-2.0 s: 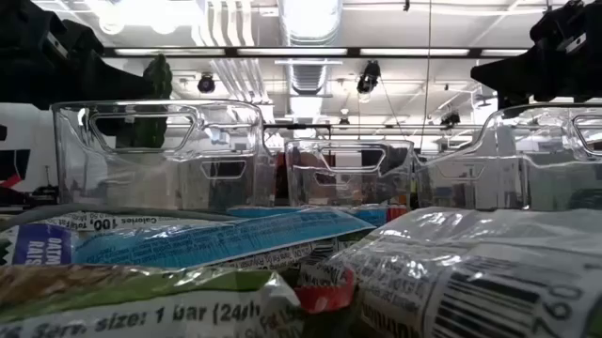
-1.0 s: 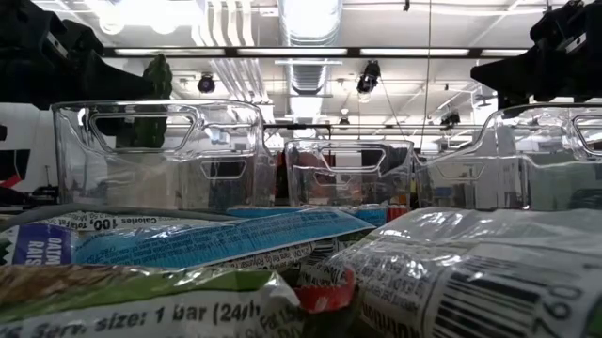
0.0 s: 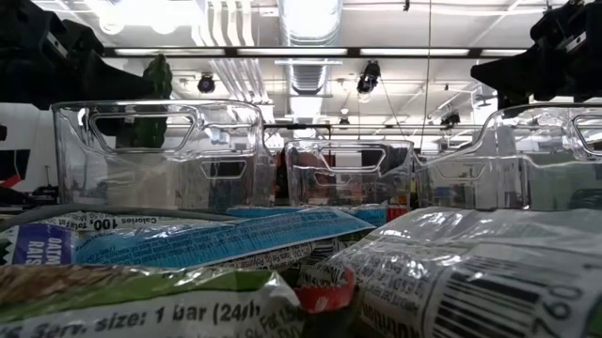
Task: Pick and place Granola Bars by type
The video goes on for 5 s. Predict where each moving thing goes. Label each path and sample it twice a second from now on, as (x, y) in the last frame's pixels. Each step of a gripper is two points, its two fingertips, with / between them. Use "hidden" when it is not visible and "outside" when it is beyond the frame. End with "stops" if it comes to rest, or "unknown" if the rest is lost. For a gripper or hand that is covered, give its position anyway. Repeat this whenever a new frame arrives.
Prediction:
left gripper: (154, 84)/(150, 90) (154, 81)/(150, 87) (141, 10)/(135, 14) outside outside outside outside outside outside outside outside
right gripper: (470, 71)/(474, 75) (469, 71)/(473, 75) (470, 33)/(474, 37) outside outside outside outside outside outside outside outside

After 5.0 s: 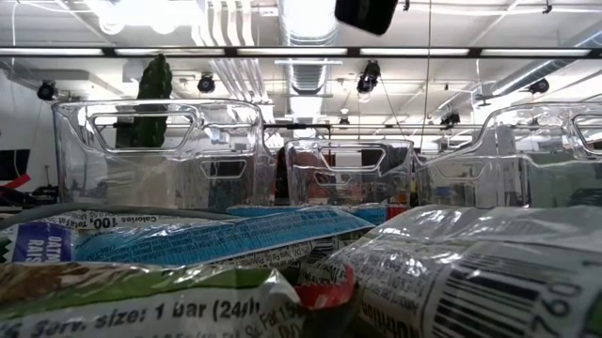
right gripper: outside (328, 19)/(328, 54) (325, 63)/(326, 83) (347, 107)/(342, 81) (326, 61)/(326, 51) outside outside outside outside outside outside

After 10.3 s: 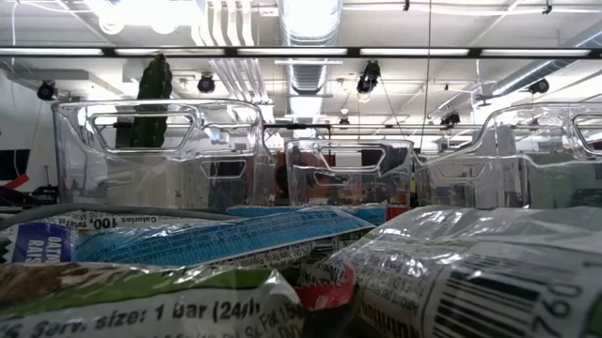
right gripper: outside outside outside (318, 23)/(325, 21) (327, 71)/(338, 80) (350, 145)/(361, 155) (374, 199)/(377, 194) (371, 219)/(375, 212) (375, 223)/(379, 216) (373, 213)/(377, 207) (369, 171)/(374, 170)

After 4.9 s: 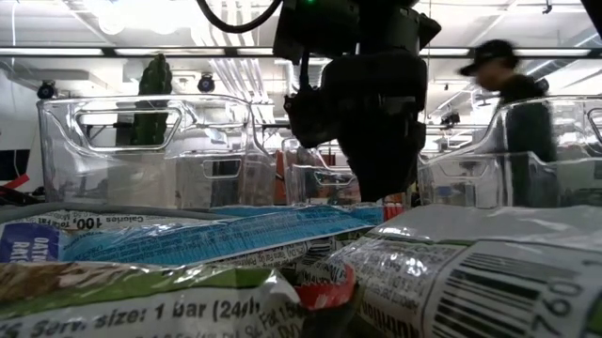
blue granola bar: (354, 208) (340, 46) (275, 15) (228, 43) (226, 109) (216, 124) (216, 206) stops
right gripper: (370, 203)/(374, 199) (364, 45)/(371, 52) (286, 17)/(296, 19) (225, 50)/(238, 48) (218, 126)/(229, 127) (218, 131)/(231, 131) (215, 127)/(229, 137) outside outside outside outside

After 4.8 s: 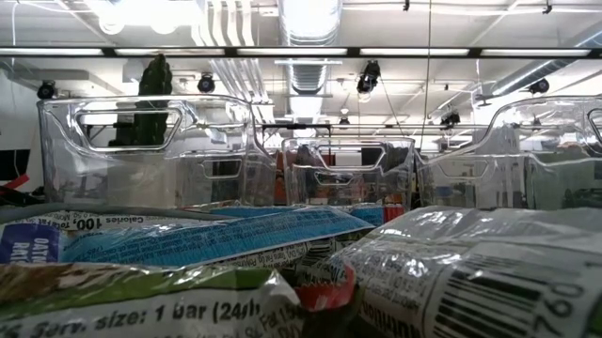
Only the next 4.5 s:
left gripper: outside outside outside outside outside outside (382, 48)/(354, 50) (381, 58)/(350, 63) (345, 81)/(322, 78) (302, 144)/(279, 127)

